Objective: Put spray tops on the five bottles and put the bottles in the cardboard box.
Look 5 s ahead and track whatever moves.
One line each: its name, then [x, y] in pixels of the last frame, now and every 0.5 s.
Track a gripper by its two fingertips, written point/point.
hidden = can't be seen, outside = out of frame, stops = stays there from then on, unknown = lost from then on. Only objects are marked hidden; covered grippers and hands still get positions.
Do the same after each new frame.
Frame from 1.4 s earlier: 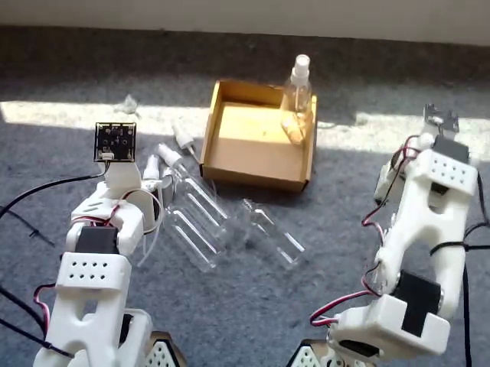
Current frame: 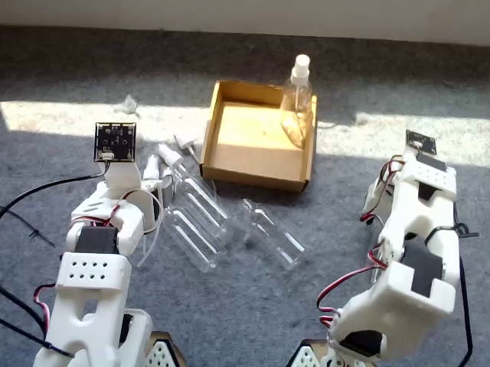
clear plastic bottle: [386, 249] [386, 249] [386, 249] [386, 249] hidden hidden [410, 203] [410, 203] [410, 203] [410, 203] [400, 202]
right gripper: [369, 223]/[398, 232] [368, 224]/[397, 233] [368, 225]/[396, 234] [370, 221]/[398, 230] [383, 196]/[410, 204] [393, 173]/[420, 180] [393, 160]/[421, 168] [388, 173]/[417, 181] [385, 186]/[414, 194] stops

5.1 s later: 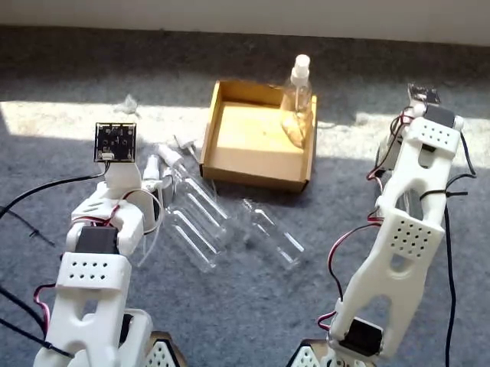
clear plastic bottle: [397, 202] [396, 199] [395, 197] [395, 196] [395, 196] [395, 196] [396, 195] [396, 194] hidden [394, 178] [346, 205]
left gripper: [132, 182]/[169, 178] [132, 182]/[169, 178] [132, 182]/[169, 178] [132, 182]/[169, 178] [132, 182]/[169, 178] [132, 182]/[169, 178] [132, 182]/[169, 178] [132, 182]/[169, 178] [119, 178]/[155, 174] [100, 167]/[135, 168] [119, 164]/[147, 170]
right gripper: [384, 187]/[410, 193] [387, 177]/[414, 185] [390, 168]/[419, 176] [379, 167]/[412, 175] [377, 165]/[411, 172] [377, 164]/[411, 171] [380, 169]/[409, 176] [387, 160]/[413, 167] [387, 141]/[416, 147] [373, 151]/[406, 153] [320, 180]/[354, 176]

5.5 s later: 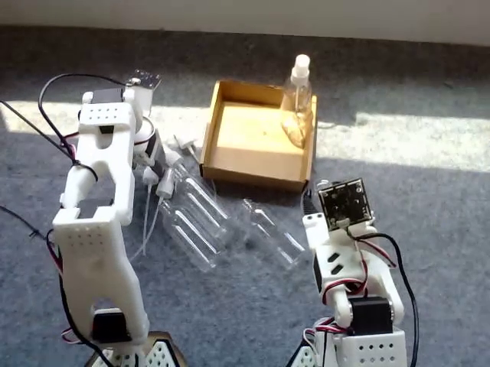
clear plastic bottle: [325, 208] [311, 212] [289, 217] [278, 220] [272, 222] [272, 222] [274, 227] [274, 228] [274, 228] [285, 226] [289, 226]
white spray top with tube: [150, 183] [148, 180] hidden hidden [222, 117] [240, 116] [247, 112] [243, 106] [243, 115] [279, 170] [281, 181]
left gripper: [136, 168]/[160, 174] [144, 167]/[158, 171] [78, 107]/[95, 105] [154, 100]/[180, 102] [210, 91]/[242, 95] [228, 91]/[260, 94] [237, 87]/[266, 90] [233, 80]/[263, 83] [232, 89]/[261, 92] [269, 150]/[294, 156] [273, 164]/[297, 172]
right gripper: [307, 191]/[337, 183] [290, 194]/[318, 183] [266, 203]/[291, 189] [254, 207]/[279, 192] [247, 209]/[273, 194] [247, 209]/[273, 194] [250, 208]/[274, 193] [250, 208]/[274, 193] [250, 208]/[274, 193] [261, 206]/[288, 192] [268, 205]/[295, 191]

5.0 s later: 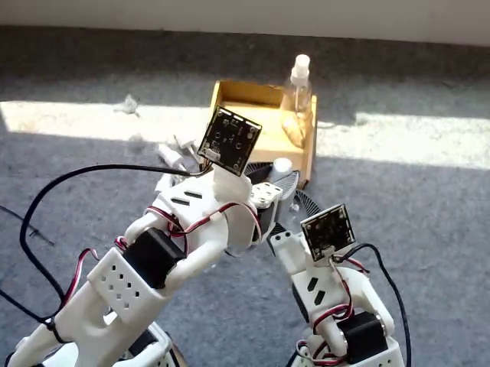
clear plastic bottle: [289, 226] [288, 225] [290, 226] [298, 224] [304, 223] [316, 216] [330, 202] [317, 140] [307, 115] [303, 121] [299, 128]
white spray top with tube: [281, 181] [278, 187] [283, 195] [286, 195] [302, 182] [315, 176] [327, 165] [315, 100] [304, 75] [299, 84] [295, 94]
left gripper: [273, 164]/[297, 172] [269, 170]/[294, 178] [274, 179]/[298, 189] [275, 182]/[300, 191] [269, 173]/[303, 191] [223, 159]/[263, 174] [176, 168]/[216, 177] [167, 173]/[205, 179] stops
right gripper: [268, 205]/[295, 191] [267, 204]/[293, 191] [269, 206]/[295, 194] [280, 202]/[304, 194] [287, 202]/[312, 195] [301, 190]/[326, 185] [314, 167]/[340, 164] [302, 106]/[327, 104] [293, 83]/[316, 82] [289, 91]/[311, 89] [285, 99]/[305, 96]

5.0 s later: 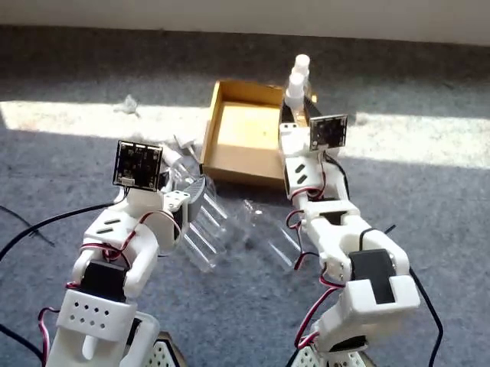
clear plastic bottle: [299, 128] [300, 122] [300, 122] [301, 121] [303, 120] [303, 120] [303, 119] [303, 119] [305, 118] [305, 110] [305, 109]
white spray top with tube: [295, 94] [297, 88] [299, 89] [302, 87] [305, 86] [307, 85] [308, 85] [306, 85] [312, 83] [312, 74] [312, 72]
right gripper: [285, 99]/[305, 96] [286, 93]/[308, 91] [287, 93]/[309, 91] [289, 90]/[311, 89] [291, 87]/[314, 87] [292, 86]/[316, 86] [292, 86]/[316, 86] [291, 86]/[315, 86] [288, 86]/[320, 85] [289, 80]/[322, 78] [289, 80]/[323, 77]

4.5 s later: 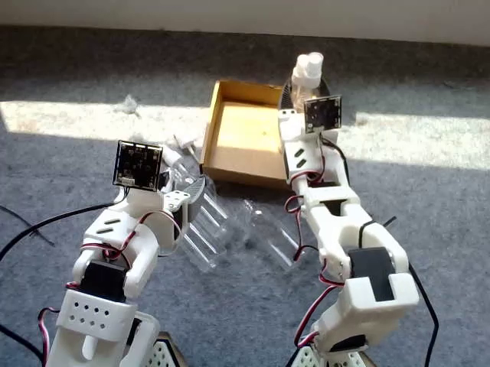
clear plastic bottle: [305, 110] [305, 109] [305, 107] [310, 106] [307, 104] [300, 119] [297, 128] stops
white spray top with tube: [312, 74] [312, 72] [312, 70] [322, 68] [316, 65] [306, 87] [302, 98] stops
left gripper: [167, 173]/[204, 177] [167, 173]/[204, 177] [167, 173]/[204, 177] [167, 173]/[204, 177] [167, 173]/[204, 178] [167, 174]/[204, 178] [167, 174]/[204, 178] [166, 174]/[204, 178] [122, 180]/[161, 181] [98, 186]/[136, 185] [101, 187]/[139, 187]
right gripper: [289, 80]/[322, 78] [289, 80]/[323, 77] [289, 80]/[323, 77] [289, 80]/[330, 76] [283, 81]/[325, 73] [282, 80]/[326, 70] [288, 70]/[336, 60] [298, 60]/[351, 49] [270, 131]/[318, 115] [240, 203]/[277, 184] [235, 228]/[267, 209]

